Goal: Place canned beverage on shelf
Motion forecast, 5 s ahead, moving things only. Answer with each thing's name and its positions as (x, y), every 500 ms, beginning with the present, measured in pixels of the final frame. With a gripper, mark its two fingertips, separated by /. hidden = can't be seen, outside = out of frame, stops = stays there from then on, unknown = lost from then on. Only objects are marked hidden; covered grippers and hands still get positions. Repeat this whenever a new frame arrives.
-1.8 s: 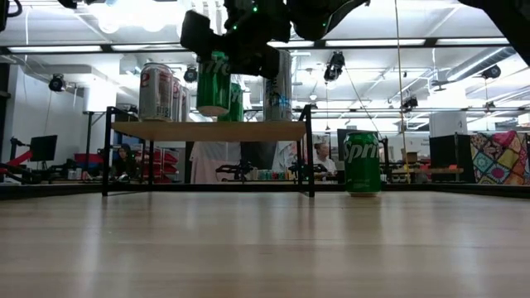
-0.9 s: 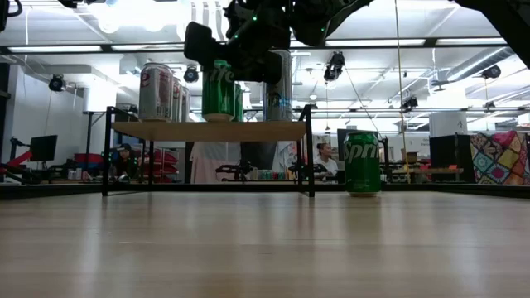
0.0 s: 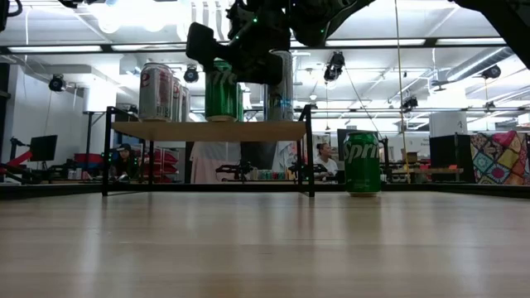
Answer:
robot's right gripper: (207, 69)/(235, 78) (207, 67)/(235, 77) (206, 64)/(234, 73) (203, 45)/(231, 53) (188, 15)/(215, 23) (211, 45)/(220, 46) (210, 61)/(210, 61) (217, 76)/(217, 76) (217, 75)/(217, 75) (205, 66)/(205, 66) (212, 72)/(212, 72)

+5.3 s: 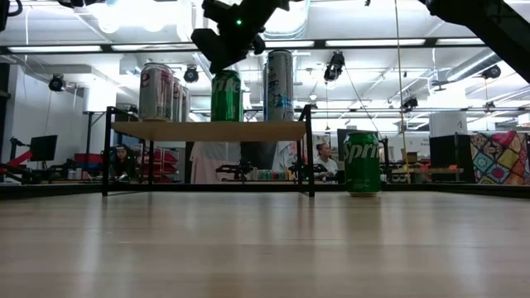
robot's right gripper: (213, 72)/(213, 72) (219, 67)/(219, 67) (227, 78)/(227, 78) (225, 76)/(225, 76) (226, 76)/(226, 76) (222, 42)/(222, 42) (264, 44)/(264, 44) (274, 54)/(274, 54) (275, 61)/(275, 61) (278, 64)/(278, 64) (270, 68)/(270, 68)

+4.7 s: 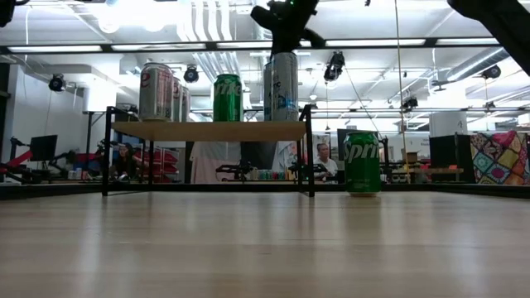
robot's right gripper: (271, 63)/(271, 63) (271, 69)/(271, 69) (275, 70)/(275, 70) (276, 42)/(276, 42) (282, 27)/(282, 27) (279, 42)/(279, 42) (275, 55)/(275, 55) (275, 53)/(275, 53) (281, 45)/(281, 45) (269, 41)/(269, 41) (276, 53)/(276, 53)

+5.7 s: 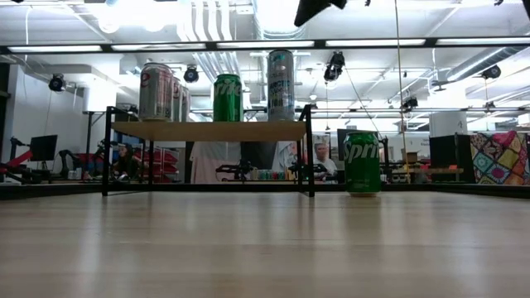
robot's right gripper: (294, 27)/(294, 27) (348, 59)/(348, 59) (376, 102)/(376, 102) (346, 103)/(346, 103) (343, 115)/(343, 115) (338, 103)/(344, 103) (340, 111)/(353, 112) (344, 124)/(358, 121) (348, 132)/(363, 129) (349, 147)/(364, 139) (349, 128)/(363, 122)

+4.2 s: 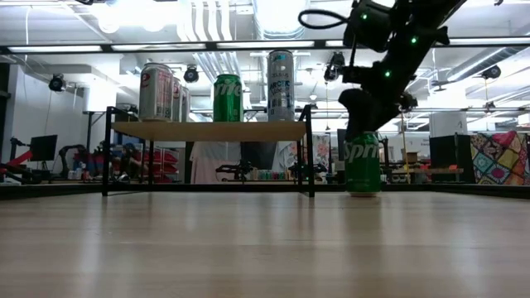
green Sprite can: (363, 164) (365, 164) (367, 164) (367, 164) (365, 164) (352, 121) (327, 74) (259, 56) (205, 42) (188, 25) (192, 11)
robot's right gripper: (348, 142)/(364, 137) (348, 137)/(363, 132) (354, 134)/(370, 129) (356, 149)/(373, 143) (356, 156)/(370, 150) (344, 116)/(358, 114) (323, 52)/(338, 59) (255, 33)/(271, 45) (198, 13)/(221, 33) (184, 4)/(207, 21) outside

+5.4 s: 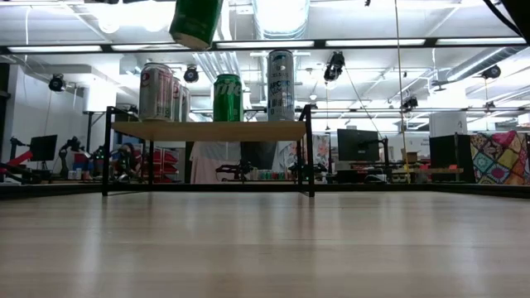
green Sprite can: (199, 4) (185, 0) (176, 0) (174, 0) hidden hidden hidden hidden hidden hidden hidden
robot's left gripper: outside outside (191, 0)/outside outside outside outside outside outside outside outside outside

